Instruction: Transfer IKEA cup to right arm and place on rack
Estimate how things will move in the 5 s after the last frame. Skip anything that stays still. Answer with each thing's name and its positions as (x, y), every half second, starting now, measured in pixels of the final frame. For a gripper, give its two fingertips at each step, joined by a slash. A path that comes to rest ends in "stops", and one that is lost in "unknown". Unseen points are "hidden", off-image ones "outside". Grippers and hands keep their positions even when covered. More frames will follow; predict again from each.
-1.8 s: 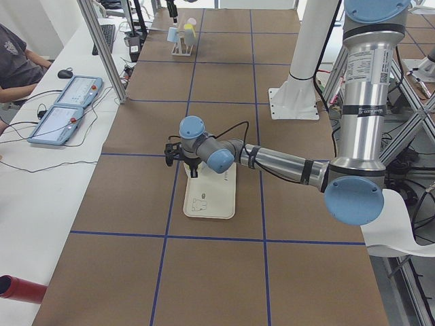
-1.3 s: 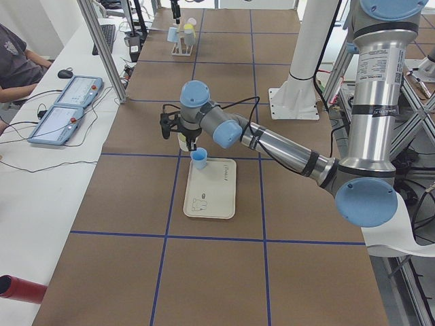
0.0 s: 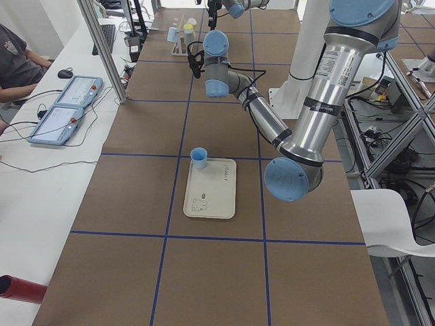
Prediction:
robot's left gripper: (216, 70)/(216, 69) (222, 60)/(221, 59) (222, 42)/(222, 42) (221, 33)/(221, 33) (224, 33)/(224, 33) (227, 30)/(226, 30) (228, 30)/(228, 30) stops
robot's right gripper: (210, 26)/(212, 34) (221, 20)/(222, 34) (228, 15)/(228, 33) (228, 12)/(227, 32) (225, 13)/(222, 32) (221, 14)/(217, 33) (222, 14)/(218, 34) stops

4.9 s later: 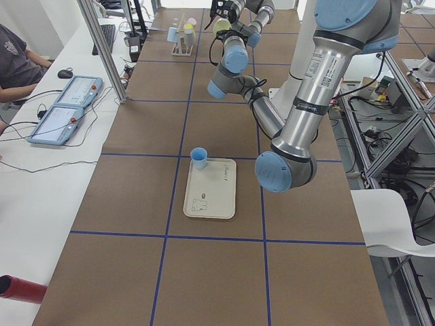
pale yellow-green cup: (222, 28) (223, 27) (219, 25) (204, 22) (190, 19) (178, 16) (175, 14) (171, 13) (169, 12) (170, 15) (172, 19)
robot's left gripper: (231, 31)/(230, 31) (236, 34)/(231, 32) (235, 40)/(216, 33) (223, 66)/(209, 51) (205, 92)/(197, 73) (197, 98)/(190, 79) (192, 105)/(185, 86) stops
robot's right gripper: (222, 17)/(219, 33) (221, 17)/(218, 32) (221, 17)/(218, 31) (211, 25)/(207, 36) (190, 25)/(187, 29) (176, 8)/(175, 7) (174, 1)/outside (165, 2)/outside (167, 12)/(166, 7) (169, 16)/(167, 11) (170, 19)/(169, 14)

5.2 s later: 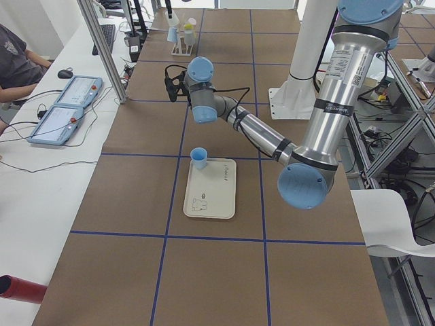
light blue cup: (198, 158) (198, 158) (198, 158) (198, 158) (198, 158) (198, 158) (198, 158) (198, 158) (199, 156) (199, 151) (199, 146)
robot's left gripper: (190, 105)/(184, 86) (190, 104)/(184, 85) (189, 104)/(184, 85) (188, 105)/(183, 86) (185, 121)/(182, 101) (189, 139)/(188, 119) (198, 160)/(197, 141) (200, 169)/(200, 153) (199, 171)/(199, 157) (199, 168)/(199, 163) (201, 155)/(201, 154)
robot's right gripper: (170, 19)/(169, 14) (171, 23)/(169, 18) (171, 26)/(169, 21) (170, 26)/(168, 19) (169, 20)/(166, 13) (170, 20)/(167, 13) (169, 18)/(167, 12) (178, 14)/(176, 9) stops

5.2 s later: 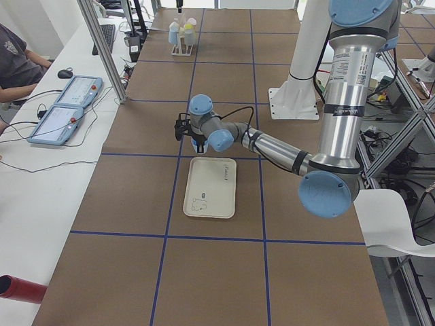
light blue cup: (199, 145) (194, 103) (191, 75) hidden hidden (217, 35) (216, 29) (215, 23) (219, 20) stops
robot's left gripper: (199, 145)/(199, 144) (193, 105)/(193, 104) (198, 72)/(197, 72) (210, 58)/(210, 58) (219, 47)/(218, 46) (225, 42)/(225, 41) (223, 36)/(222, 36) (222, 27)/(221, 27) (226, 24)/(226, 23) stops
robot's right gripper: (179, 13)/(178, 9) (180, 11)/(181, 8) (188, 18)/(191, 17) (192, 28)/(195, 32) (205, 27)/(206, 37) (215, 16)/(213, 30) (217, 8)/(215, 24) (219, 7)/(217, 25) stops

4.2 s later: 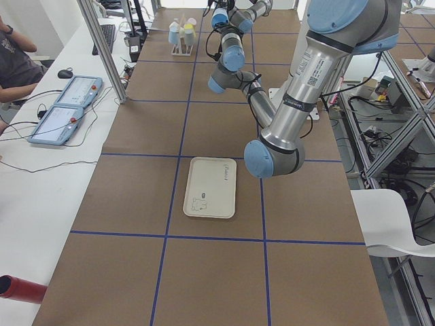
light blue cup: (220, 19) (221, 19) (222, 19) (222, 19) (219, 20) (212, 21) (196, 21) (186, 17) (181, 10) (176, 4) (172, 7)
robot's left gripper: (227, 23)/(227, 23) (229, 23)/(228, 23) (229, 23)/(229, 23) (230, 24)/(229, 23) (235, 27)/(222, 22) (226, 45)/(212, 33) (206, 79)/(198, 62) (178, 108)/(176, 90) (161, 132)/(164, 117) (167, 160)/(174, 144) (177, 163)/(184, 146)
robot's right gripper: (222, 6)/(220, 25) (222, 6)/(219, 25) (221, 7)/(219, 25) (221, 9)/(219, 23) (221, 8)/(219, 22) (211, 14)/(208, 26) (192, 16)/(190, 21) (179, 8)/(179, 8) (178, 1)/outside (174, 3)/outside (169, 7)/(168, 2)

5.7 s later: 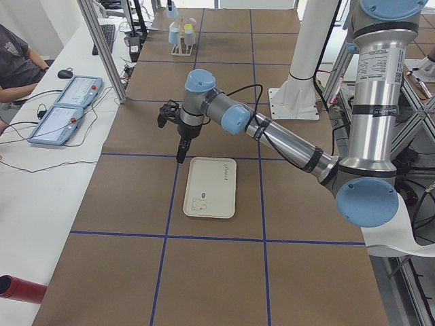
light blue cup: (172, 12) (174, 15) (175, 16) (176, 18) (175, 21) stops
robot's left gripper: (180, 162)/(186, 145) (180, 162)/(185, 145) (180, 162)/(185, 145) (180, 162)/(185, 145) (180, 161)/(185, 144) (180, 162)/(186, 144) (183, 175)/(190, 156) (192, 206)/(196, 183) (199, 220)/(202, 197) (206, 229)/(207, 205) (207, 229)/(209, 204)
robot's right gripper: (170, 11)/(170, 6) (171, 14)/(171, 9) (173, 16)/(173, 12) (175, 19)/(174, 14) (175, 20)/(174, 14) (172, 12)/(171, 6) (187, 2)/outside (207, 2)/outside (212, 3)/outside stops

